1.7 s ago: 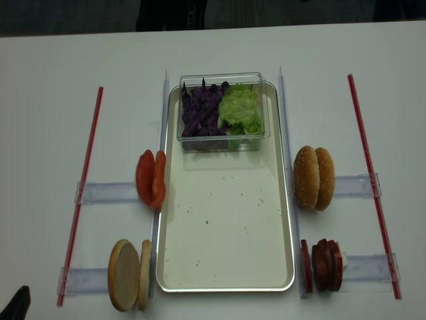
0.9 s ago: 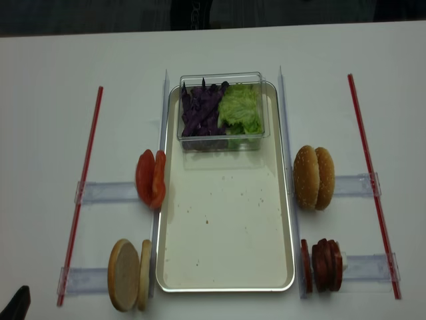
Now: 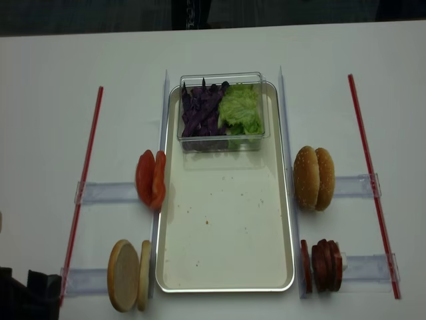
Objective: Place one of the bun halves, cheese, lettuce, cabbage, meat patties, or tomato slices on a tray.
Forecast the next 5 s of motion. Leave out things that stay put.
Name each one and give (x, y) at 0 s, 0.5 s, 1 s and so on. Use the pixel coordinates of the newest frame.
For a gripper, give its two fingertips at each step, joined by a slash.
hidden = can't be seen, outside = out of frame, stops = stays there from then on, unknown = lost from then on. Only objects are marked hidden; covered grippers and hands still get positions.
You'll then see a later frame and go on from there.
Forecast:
black robot gripper: (55, 277)/(8, 270) (61, 253)/(13, 253) (71, 232)/(23, 237) (93, 224)/(49, 225) (105, 226)/(62, 228) (124, 238)/(81, 238) (143, 251)/(99, 247) (147, 258)/(104, 256) (152, 261)/(108, 262) (159, 265)/(113, 265) (164, 272)/(118, 270)

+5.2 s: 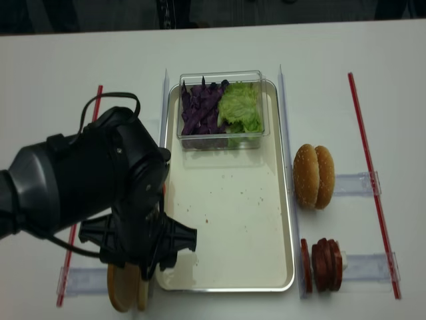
thin plain bun half: (144, 275) (144, 275) (144, 275) (144, 275) (144, 275) (144, 275) (143, 273) (144, 266) (160, 234) (179, 230) (221, 214)
black robot gripper: (164, 269)/(118, 267) (166, 271)/(121, 268) (157, 275)/(131, 270) (153, 278)/(137, 271) (151, 278)/(139, 272) (151, 278)/(139, 272) (152, 275)/(139, 269) (154, 266)/(140, 260) (166, 236)/(154, 231) (182, 226)/(171, 223) (221, 208)/(212, 209)

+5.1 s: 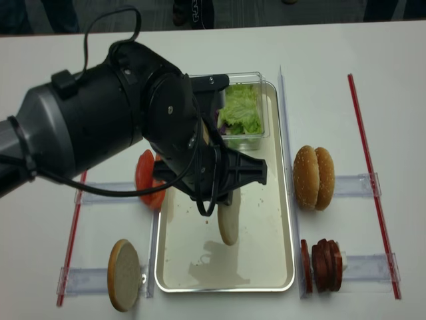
thin plain bun half: (229, 211) (247, 218) (258, 217) (247, 215) (242, 225) (240, 231) (236, 233) (235, 235) (236, 237) stops
black robot gripper: (228, 205)/(219, 206) (244, 212)/(236, 214) (255, 211)/(248, 215) (242, 211)/(236, 215) (237, 220)/(232, 224) (235, 226)/(230, 230) (230, 227)/(226, 231) (226, 227)/(221, 232) (224, 227)/(216, 234) (222, 227)/(212, 236) (204, 217)/(191, 224)

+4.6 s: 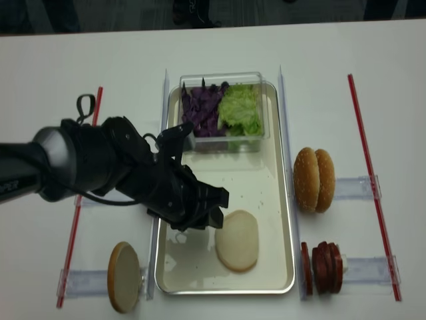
black robot gripper: (221, 227)/(210, 236) (198, 213)/(184, 219) (175, 200)/(157, 202) (151, 187)/(131, 185) (90, 184)/(67, 184) (63, 191)/(39, 193) (49, 219)/(23, 222) (33, 244)/(10, 259) (10, 286)/(0, 289) (20, 275)/(0, 275) (15, 276)/(0, 277)

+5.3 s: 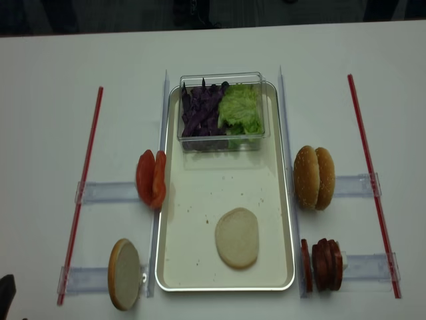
black robot gripper: (11, 276)/(0, 277) (6, 278)/(0, 280) (1, 281)/(0, 282) stops

